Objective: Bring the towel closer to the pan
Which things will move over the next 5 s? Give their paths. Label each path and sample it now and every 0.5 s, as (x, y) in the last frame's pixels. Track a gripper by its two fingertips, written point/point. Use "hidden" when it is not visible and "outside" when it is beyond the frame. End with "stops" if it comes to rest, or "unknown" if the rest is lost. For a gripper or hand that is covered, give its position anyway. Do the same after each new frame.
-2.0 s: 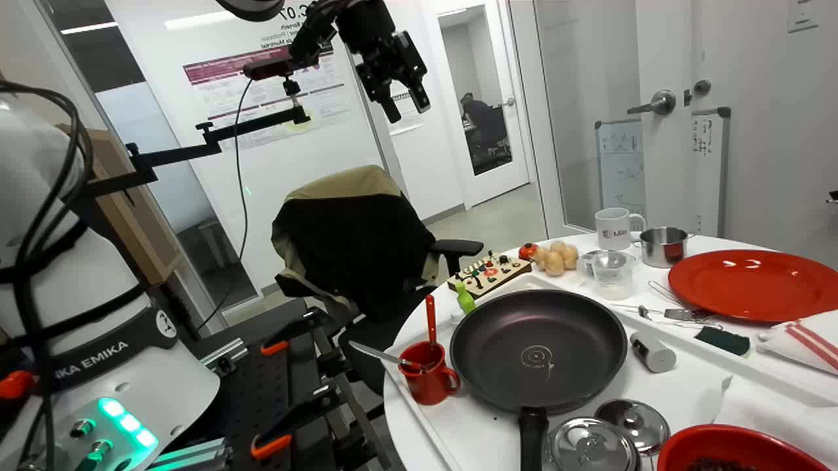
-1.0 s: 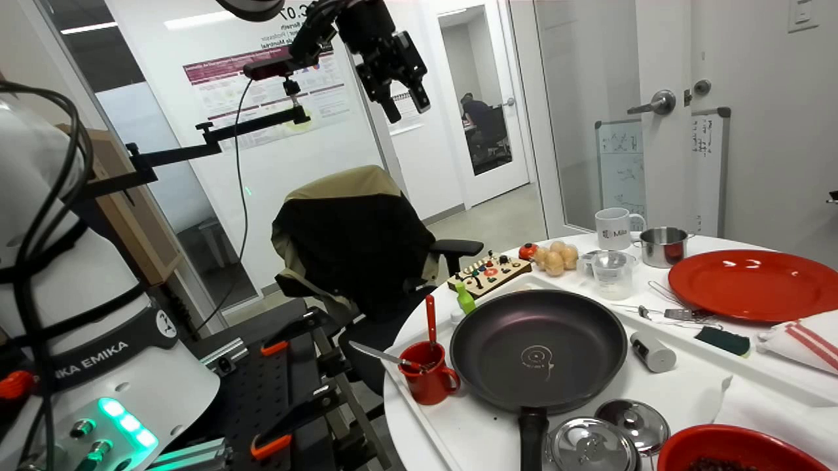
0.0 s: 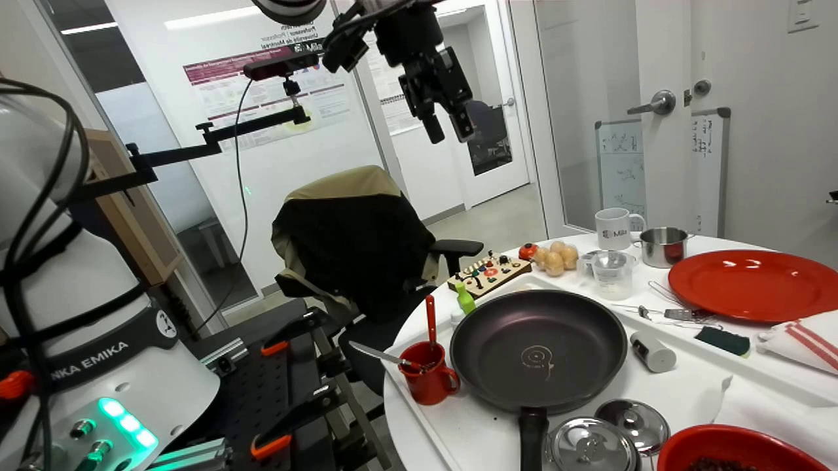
gripper: (471, 139)/(443, 141) (544, 179)/(511, 169) (623, 225)/(571, 202) (619, 297)/(566, 265) (676, 349)/(611, 305) (745, 357)/(675, 303) (740, 351)/(698, 295) (765, 379)/(744, 320) (759, 426)/(740, 367) (778, 466)/(752, 402) (816, 445)/(779, 382)

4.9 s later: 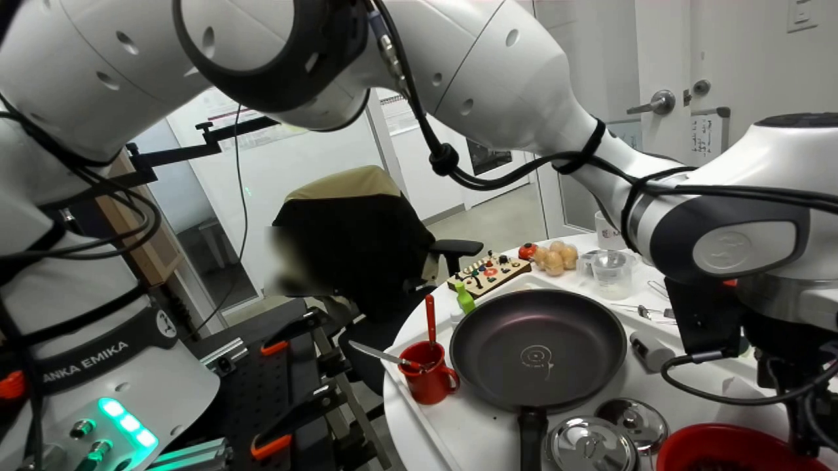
white paper towel: (783, 420) (783, 420) (783, 420) (783, 420) (783, 420) (783, 420) (783, 420) (782, 420) (771, 415) (724, 393) (676, 372)
gripper: (804, 455)/(771, 392) (809, 415)/(769, 358) (775, 413)/(738, 360) (807, 406)/(762, 351) (837, 418)/(785, 360) outside/(802, 375) outside/(790, 402) outside/(789, 428) (793, 436)/(784, 425) (727, 391)/(720, 383) (677, 370)/(670, 363)

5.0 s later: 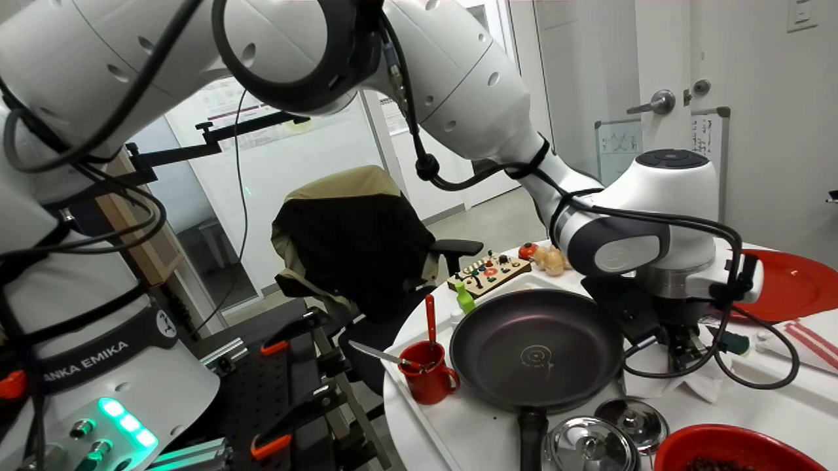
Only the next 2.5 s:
white paper towel: (676, 372) (642, 360) (627, 358) (630, 360) stops
dark frying pan: (537, 358) (520, 357) (508, 356) stops
red mug: (427, 373) (417, 367) (407, 355) stops
silver table knife: (389, 357) (381, 351) (380, 332) stops
green toy pear: (466, 300) (451, 300) (441, 310) (440, 314) (438, 318) (437, 321)
gripper: (677, 370)/(670, 363) (641, 357)/(634, 351) (627, 357)/(620, 352) (628, 370)/(604, 350) (642, 374)/(600, 340) (646, 337)/(601, 307)

